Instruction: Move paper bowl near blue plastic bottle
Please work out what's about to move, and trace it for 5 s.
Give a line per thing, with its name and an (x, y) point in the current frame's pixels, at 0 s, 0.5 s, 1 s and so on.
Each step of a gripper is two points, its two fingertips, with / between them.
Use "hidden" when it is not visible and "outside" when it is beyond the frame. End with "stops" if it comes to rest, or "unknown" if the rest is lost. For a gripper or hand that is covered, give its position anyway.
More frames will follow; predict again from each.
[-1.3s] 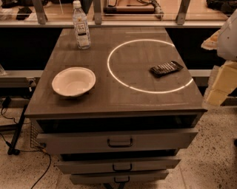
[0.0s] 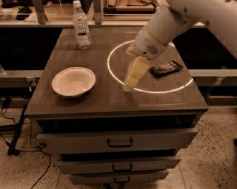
white paper bowl: (74, 82) (74, 82) (74, 82) (74, 82) (74, 82) (74, 82) (74, 82) (69, 86) (76, 82) (72, 84) (66, 87)
robot gripper: (127, 90)/(127, 79) (110, 91)/(110, 80) (98, 93)/(99, 82) (89, 95)/(92, 86) (83, 89)/(88, 87) (75, 86)/(80, 88) (69, 84)/(76, 89) (74, 80)/(76, 83) (82, 71)/(84, 73) (79, 74)/(80, 76) (73, 80)/(75, 82)

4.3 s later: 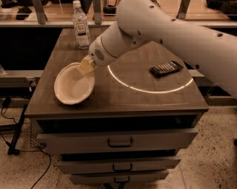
white paper bowl: (74, 83) (68, 86) (71, 76) (78, 63) (83, 45) (96, 34) (105, 30) (106, 33) (104, 37) (103, 41) (105, 44)
robot gripper: (80, 72)/(82, 74) (75, 78)/(77, 80) (79, 69)/(80, 70) (86, 57)/(87, 59) (93, 39)/(94, 41) (105, 28)/(106, 30) (114, 25)/(115, 27) (115, 28)/(115, 30) (113, 32)/(113, 34) (108, 36)/(110, 40) (101, 38)/(107, 46)

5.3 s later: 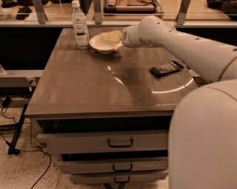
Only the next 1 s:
robot gripper: (98, 37)/(104, 45) (111, 24)/(115, 30) (119, 8)/(123, 13)

